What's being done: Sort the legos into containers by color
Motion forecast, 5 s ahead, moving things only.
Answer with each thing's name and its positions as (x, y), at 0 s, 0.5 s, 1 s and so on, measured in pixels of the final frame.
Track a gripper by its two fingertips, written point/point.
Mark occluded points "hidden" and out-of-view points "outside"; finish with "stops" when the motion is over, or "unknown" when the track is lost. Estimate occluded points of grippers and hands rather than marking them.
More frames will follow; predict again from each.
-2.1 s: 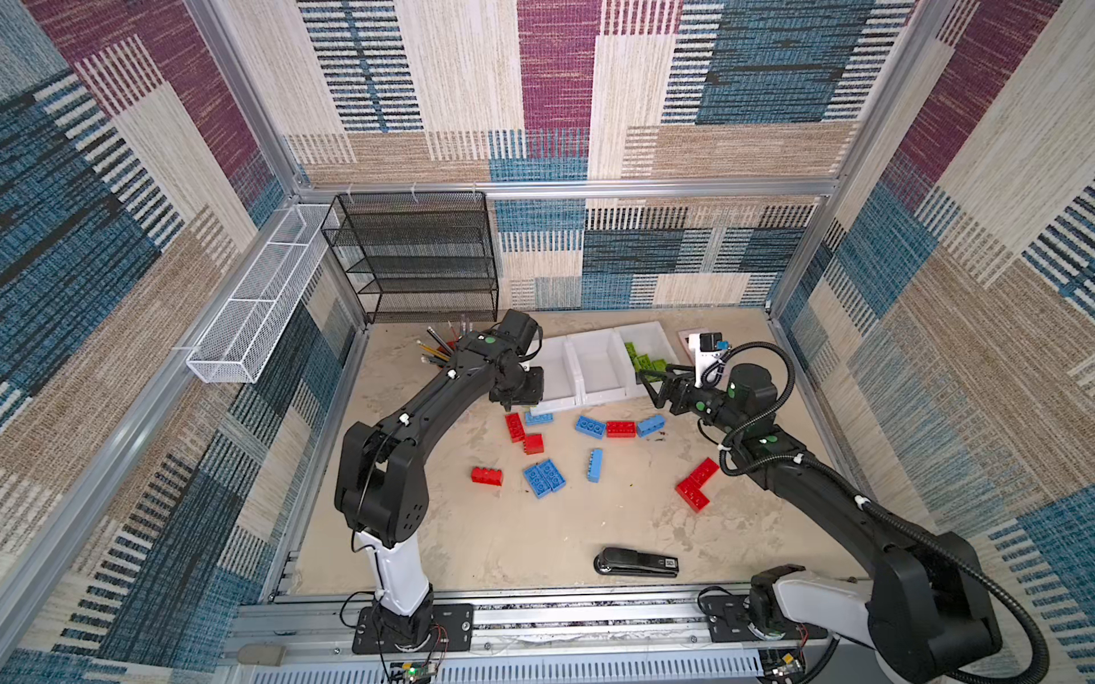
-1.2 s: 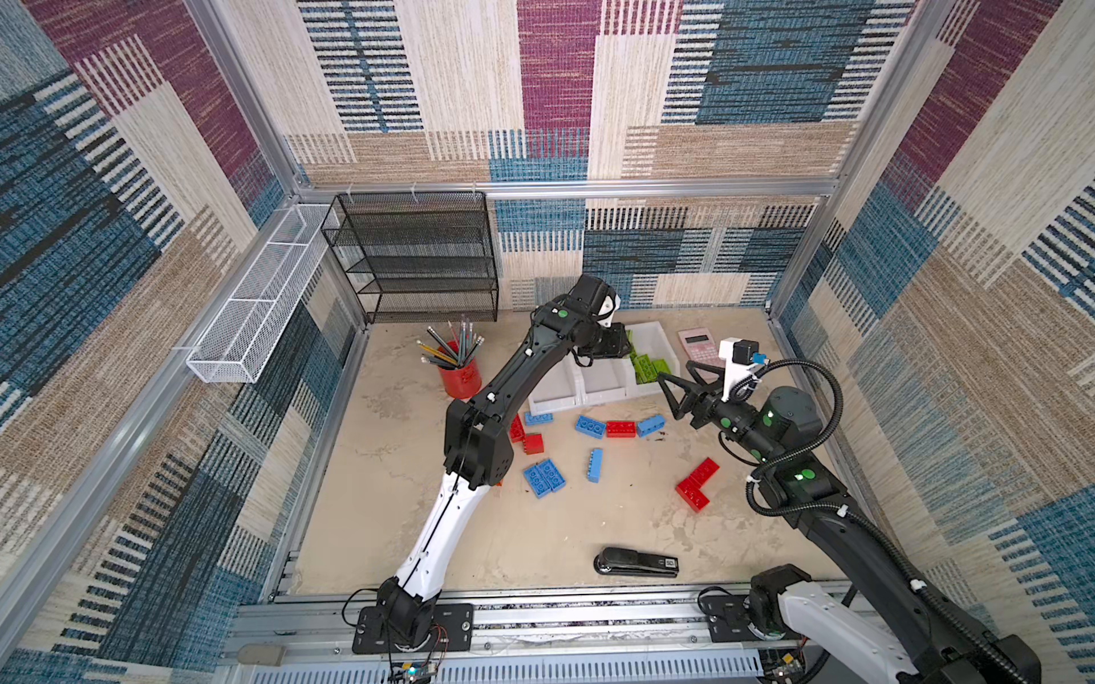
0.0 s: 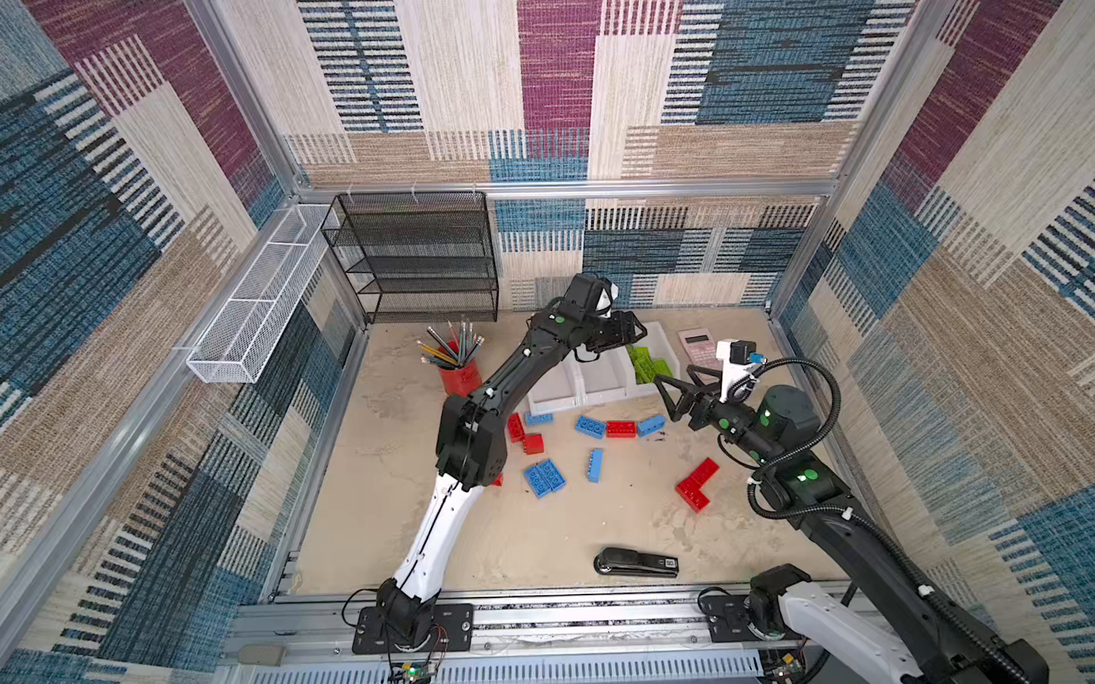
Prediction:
blue lego brick: (650, 424) (650, 424) hidden hidden hidden hidden hidden hidden hidden hidden (622, 363)
left gripper: (630, 321)/(645, 335) (584, 353)/(590, 374) (537, 414)/(539, 436) (524, 434)/(521, 458) stops
right gripper: (654, 378)/(674, 419) (645, 401)/(661, 433) (637, 416)/(648, 439) (637, 414)/(644, 435) (641, 416)/(646, 436) (647, 417)/(651, 435) (650, 415)/(653, 432) (656, 420)/(659, 437) (657, 418)/(660, 433) (649, 405)/(655, 420) (619, 370)/(626, 383)

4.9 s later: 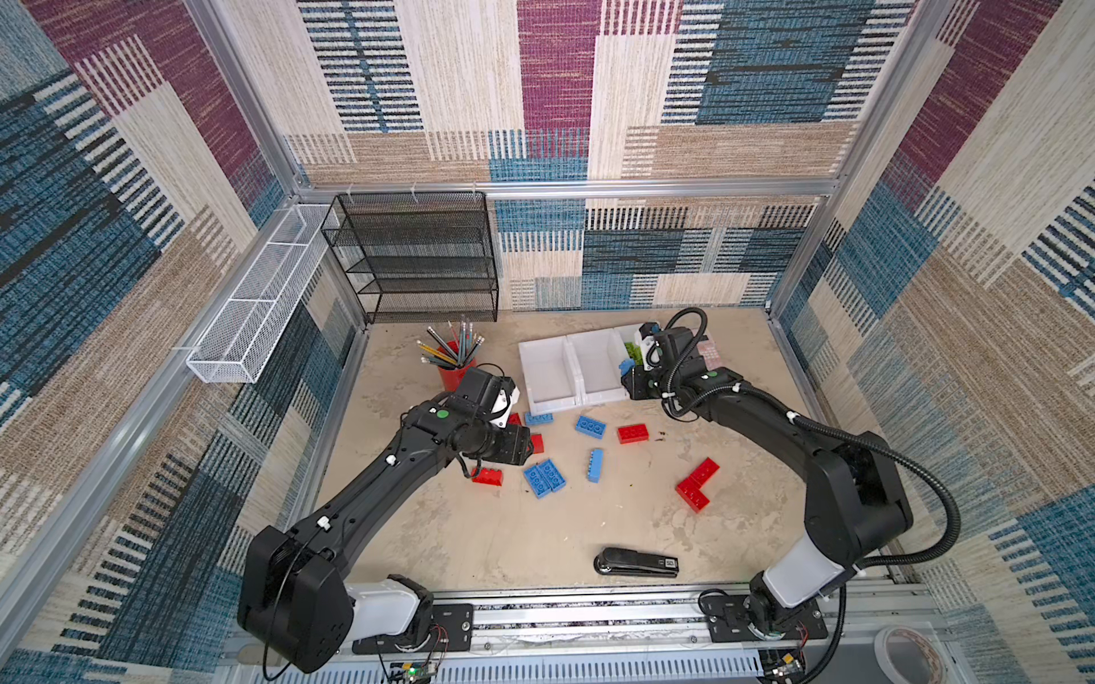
blue lego brick: (628, 368) (604, 356) (599, 378) (599, 380) (599, 380) (599, 380) (599, 380) (599, 380) hidden (599, 380) (599, 380)
blue lego brick: (594, 463) (594, 463) (594, 463) (594, 463) (594, 463) (594, 463) (594, 463) (594, 463) hidden hidden (594, 371)
left gripper: (527, 434)/(524, 460) (526, 434)/(523, 460) (526, 434)/(522, 460) (546, 436)/(543, 459) (563, 455)/(579, 461) (577, 466)/(602, 470) (585, 469)/(603, 471) (587, 454)/(603, 456) (588, 422)/(604, 423) (589, 388)/(604, 390) (587, 371)/(602, 373)
right gripper: (624, 374)/(631, 388) (601, 355)/(608, 371) (596, 356)/(605, 379) (612, 374)/(624, 400) (637, 404)/(649, 431) (647, 417)/(658, 445) stops

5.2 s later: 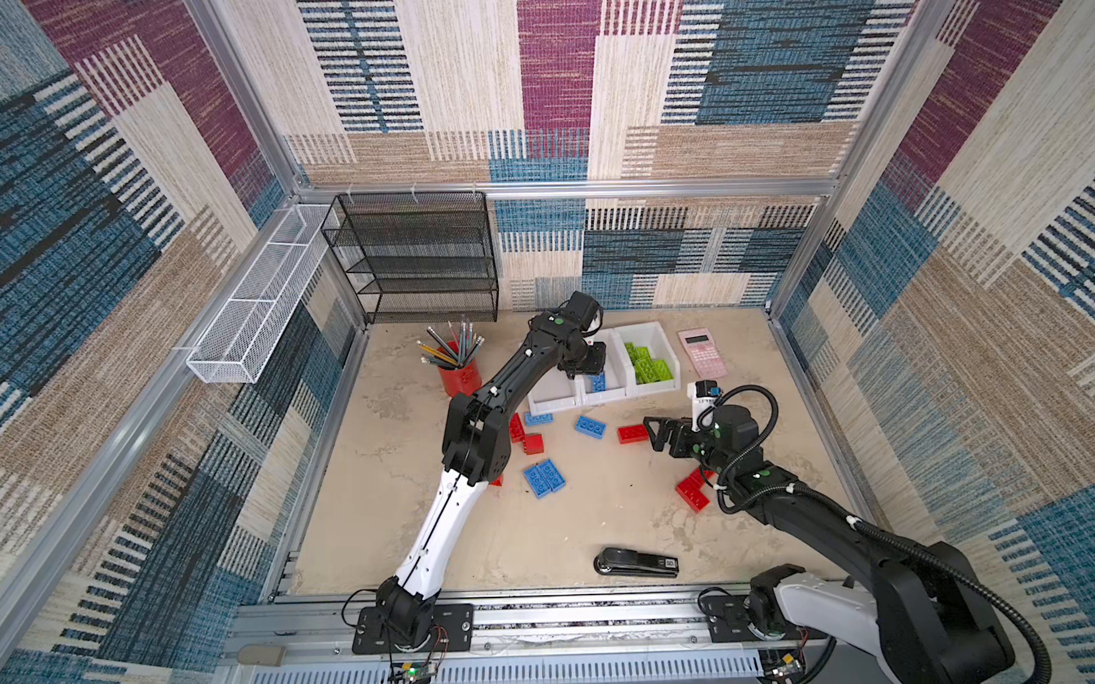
blue lego brick: (590, 426) (590, 426) (590, 426) (590, 426) (591, 422) (593, 404) (596, 387) (601, 368) (607, 372) (611, 381) (613, 383)
left gripper: (585, 369)/(600, 371) (575, 364)/(591, 375) (562, 369)/(567, 391) (528, 413)/(526, 439) (520, 431)/(516, 457) (518, 430)/(514, 457) (516, 429)/(512, 457) (513, 428)/(510, 456) (511, 426)/(507, 454) (514, 436)/(512, 462) (520, 456)/(524, 475)
right gripper: (643, 419)/(655, 450) (626, 417)/(640, 445) (608, 416)/(623, 441) (593, 419)/(608, 439) (584, 414)/(596, 434) (587, 401)/(597, 418) (589, 387)/(598, 402) (593, 365)/(601, 379) (597, 351)/(605, 371) (606, 358)/(616, 383) (618, 376)/(632, 404)

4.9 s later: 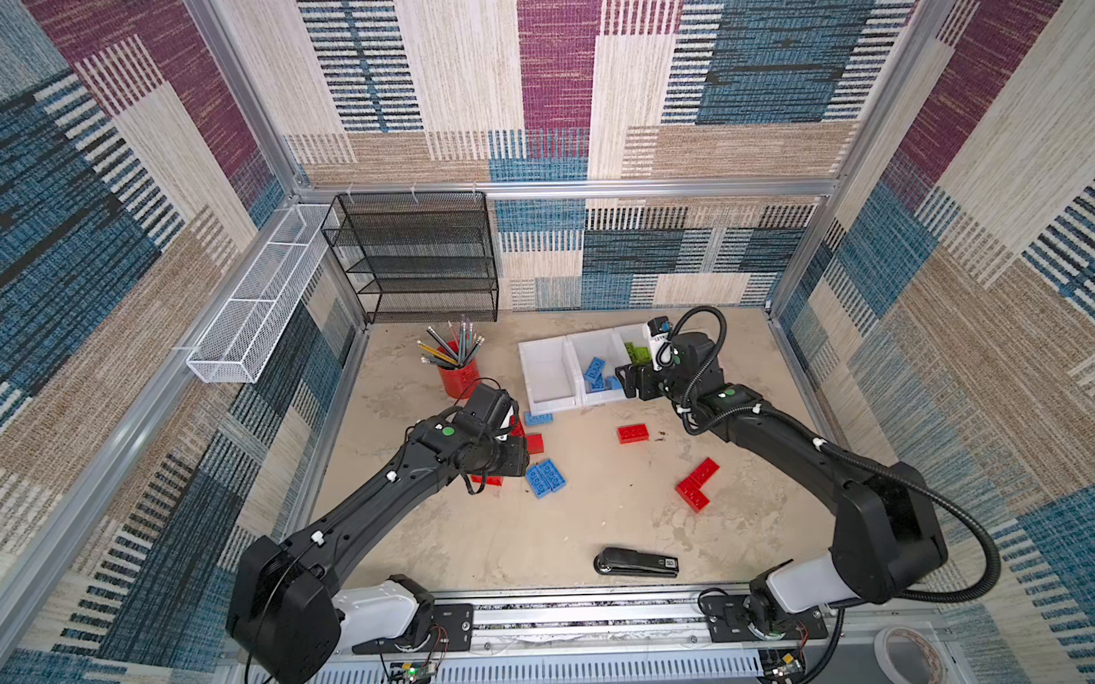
blue lego brick: (537, 481) (537, 481) hidden hidden hidden hidden hidden hidden (597, 371) stops
left gripper: (520, 450)/(520, 474) (520, 481)/(539, 481) (522, 492)/(544, 487) (529, 489)/(551, 486) (534, 484)/(549, 482) (545, 459)/(560, 458) (560, 424)/(575, 423) (586, 386)/(602, 384) (588, 368)/(607, 367) (580, 367)/(601, 364) (561, 382)/(577, 385)
right gripper: (616, 369)/(628, 397) (628, 400)/(647, 431) (633, 397)/(650, 431) (635, 395)/(652, 429) (635, 395)/(652, 431) (635, 396)/(652, 431) (636, 397)/(652, 432) (634, 399)/(651, 435) (632, 402)/(650, 439) (635, 400)/(654, 438) (624, 409)/(642, 444)

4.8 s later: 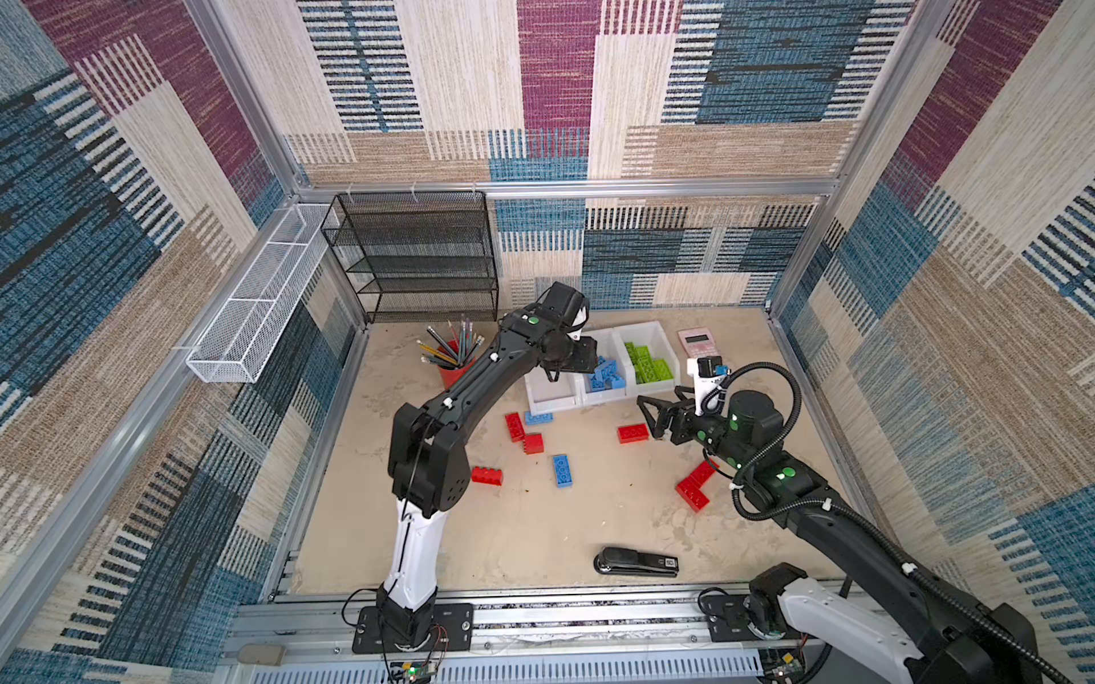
blue lego brick: (561, 470) hidden hidden hidden hidden hidden hidden (590, 359) stops
left gripper: (575, 368)/(595, 364) (540, 405)/(548, 417) (505, 442)/(501, 470) (493, 459)/(482, 495) (494, 461)/(482, 499) (494, 458)/(484, 494) (498, 452)/(491, 485) (501, 446)/(498, 475) (522, 436)/(542, 434) (537, 422)/(561, 421) (534, 410)/(553, 416)
right gripper: (638, 398)/(657, 436) (603, 424)/(618, 456) (567, 450)/(580, 476) (553, 465)/(565, 483) (558, 463)/(569, 475) (569, 434)/(579, 448) (576, 390)/(586, 405) (583, 345)/(592, 363) (604, 364)/(616, 388) (619, 402)/(640, 429) (621, 405)/(643, 436)

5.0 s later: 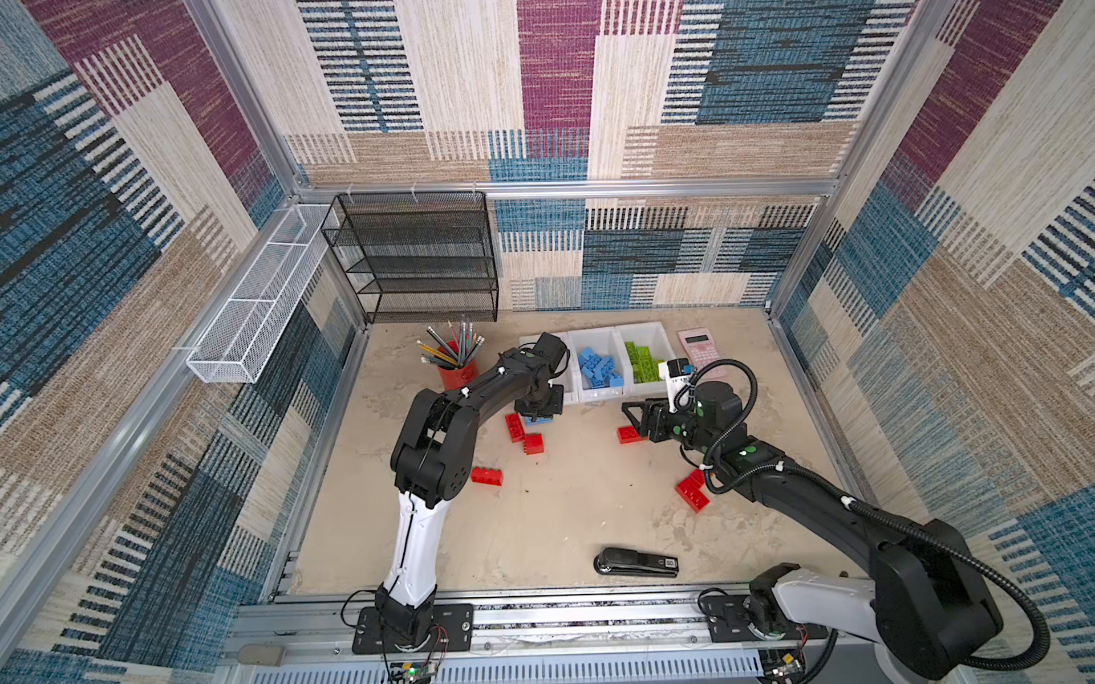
blue lego brick: (539, 417) (537, 420) (537, 424) (540, 424) (552, 417) hidden (597, 366) stops
left gripper: (534, 410)/(553, 416) (531, 415)/(546, 422) (532, 419)/(546, 426) (536, 418)/(549, 424) (548, 410)/(559, 417) (578, 376)/(590, 381) (588, 362)/(605, 365) (590, 353)/(607, 357) (574, 372)/(576, 394) (541, 419)/(538, 446) (519, 453)/(514, 481)
right gripper: (621, 405)/(643, 436) (617, 408)/(638, 439) (611, 414)/(631, 445) (609, 415)/(630, 446) (610, 414)/(631, 446) (619, 421)/(641, 455) (627, 432)/(647, 465) (628, 434)/(643, 464) (622, 429)/(629, 455) stops

